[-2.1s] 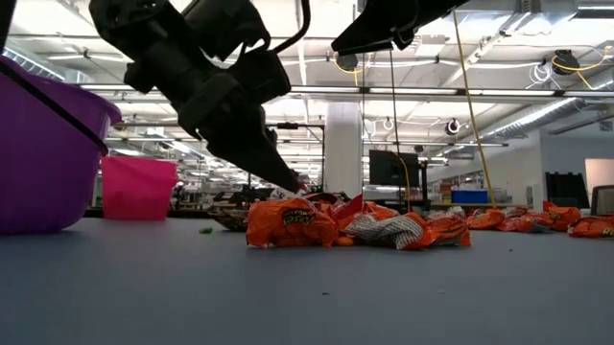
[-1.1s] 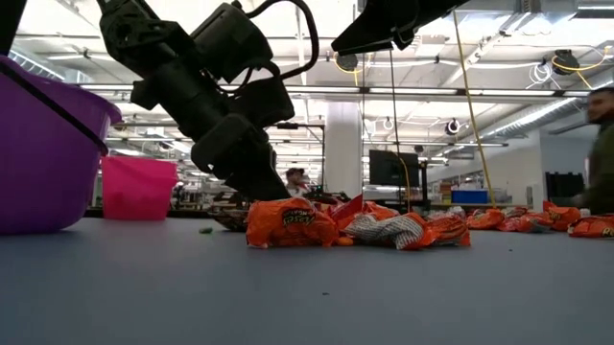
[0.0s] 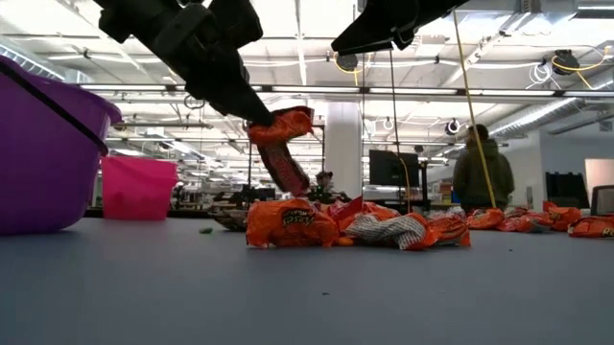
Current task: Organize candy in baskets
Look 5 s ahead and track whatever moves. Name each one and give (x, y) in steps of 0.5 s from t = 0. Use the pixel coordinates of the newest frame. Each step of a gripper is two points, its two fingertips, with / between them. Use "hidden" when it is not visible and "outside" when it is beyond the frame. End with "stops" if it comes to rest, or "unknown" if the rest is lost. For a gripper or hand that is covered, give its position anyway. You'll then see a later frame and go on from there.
orange candy packet: (281, 127) (283, 106) (285, 97) (282, 94) (272, 88) (225, 106) (188, 128) (153, 141) (138, 146) hidden hidden
brown Hershey's packet: (283, 165) (285, 143) (287, 140) (294, 156) (308, 185) hidden hidden hidden hidden hidden hidden
robot's left gripper: (271, 120)/(271, 120) (274, 96)/(274, 96) (275, 94)/(275, 94) (277, 92)/(277, 92) (261, 85)/(261, 85) (218, 103)/(218, 103) (183, 123)/(183, 123) (150, 135)/(150, 135) (133, 136)/(137, 139) (148, 125)/(156, 131) (209, 91)/(212, 86)
robot's right gripper: (334, 48)/(339, 53) (357, 132)/(354, 131) (298, 147)/(299, 139) (286, 150)/(286, 149) (310, 185)/(310, 184) (311, 188)/(311, 185) (310, 190)/(310, 182) (310, 190)/(310, 182) (310, 190)/(310, 182) (310, 189)/(310, 181) (316, 162)/(316, 157)

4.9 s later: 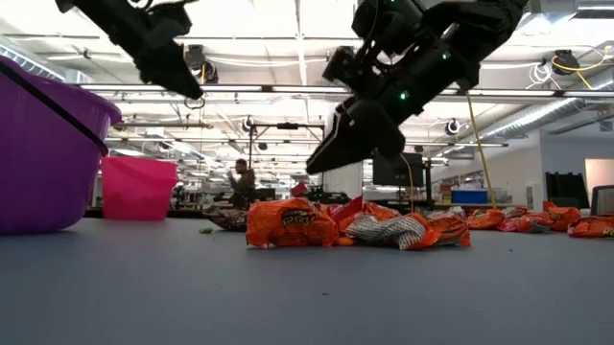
orange candy packet: hidden hidden hidden hidden hidden hidden hidden hidden hidden (348, 198) (340, 175)
robot's left gripper: (200, 97)/(204, 92) (226, 97)/(225, 89) (254, 118)/(253, 111) (271, 140)/(270, 135) (298, 162)/(298, 159) (321, 165)/(322, 162) (326, 164)/(328, 162) (331, 185)/(335, 185) (330, 187)/(333, 187) (329, 187)/(335, 185) (337, 175)/(345, 170)
robot's right gripper: (310, 167)/(310, 161) (350, 164)/(344, 160) (382, 190)/(371, 185) (374, 188)/(365, 183) (374, 188)/(365, 183) (378, 192)/(368, 186) (380, 196)/(374, 188) (362, 213)/(365, 208) (355, 222)/(356, 220) (353, 183)/(353, 183) (349, 167)/(349, 167)

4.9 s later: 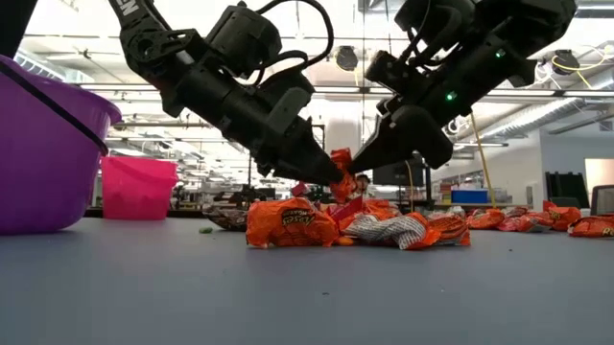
orange candy packet: (342, 175) (336, 174) (319, 157) (262, 98) (194, 107) (156, 127) hidden hidden hidden hidden hidden
robot's left gripper: (334, 180)/(342, 174) (340, 173)/(342, 172) (319, 153)/(321, 152) (262, 96)/(263, 96) (188, 99)/(191, 100) (150, 127)/(153, 129) (145, 133)/(155, 140) (161, 118)/(172, 121) (199, 83)/(201, 76) (244, 57)/(244, 44) (295, 110)/(298, 101)
robot's right gripper: (350, 169)/(350, 169) (345, 164)/(345, 164) (363, 119)/(361, 120) (371, 155)/(369, 153) (370, 167)/(368, 164) (370, 167)/(368, 164) (369, 166)/(367, 163) (368, 166)/(367, 163) (368, 166)/(367, 163) (372, 167)/(369, 163) (378, 167)/(374, 163)

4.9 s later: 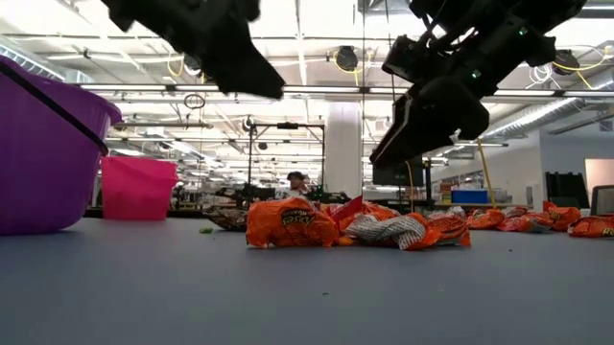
orange candy packet: (376, 217) (376, 217) (376, 217) (378, 218) (374, 205) (354, 180) (275, 126) (217, 115) (172, 119) hidden hidden
robot's left gripper: (284, 97)/(286, 87) (335, 152)/(340, 146) (363, 198)/(369, 199) (363, 207)/(372, 210) (367, 213)/(367, 213) (329, 168)/(329, 168) (259, 117)/(259, 118) (202, 101)/(202, 102) (152, 113)/(152, 113) (135, 118)/(141, 122) (179, 89)/(185, 86)
robot's right gripper: (378, 166)/(373, 162) (391, 152)/(386, 151) (394, 143)/(389, 143) (394, 144)/(389, 144) (394, 144)/(389, 143) (394, 144)/(389, 144) (394, 144)/(389, 143) (393, 143)/(388, 142) (393, 143)/(387, 142) (390, 140)/(385, 140) (386, 136)/(381, 136)

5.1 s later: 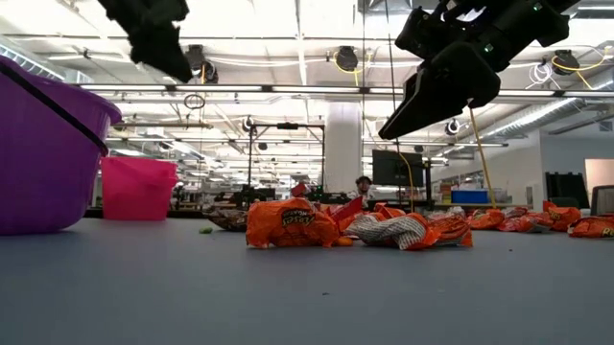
orange Reese's packet: (292, 223) (292, 223) (292, 223) (292, 223) (292, 230) (282, 226) (262, 123) (212, 107) (155, 119) hidden hidden
robot's left gripper: (189, 81)/(194, 76) (247, 66)/(244, 52) (278, 116)/(269, 100) (280, 185)/(272, 172) (280, 228)/(273, 221) (264, 223)/(264, 223) (252, 102)/(252, 102) (203, 82)/(203, 82) (150, 114)/(151, 115) (142, 128)/(145, 129) (205, 107)/(210, 103)
robot's right gripper: (386, 136)/(382, 136) (387, 147)/(382, 146) (388, 156)/(382, 153) (387, 155)/(385, 155) (386, 154)/(385, 155) (387, 154)/(385, 155) (387, 155)/(384, 155) (373, 146)/(373, 147) (365, 149)/(368, 148) stops

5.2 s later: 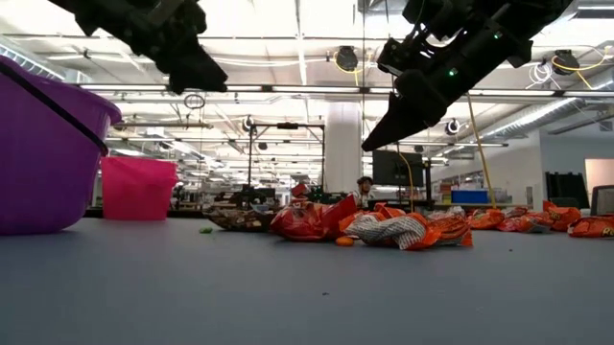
dark brown candy packet: (240, 219) (240, 219) (243, 220) (242, 205) (215, 142) (145, 75) hidden hidden hidden hidden hidden
robot's left gripper: (227, 90)/(227, 79) (244, 153)/(241, 148) (246, 207)/(242, 207) (244, 219)/(242, 220) (223, 137)/(220, 135) (138, 60)/(134, 55) (73, 108)/(69, 105) (65, 113)/(62, 109) (67, 114)/(60, 107) (132, 67)/(122, 52) (225, 65)/(224, 59)

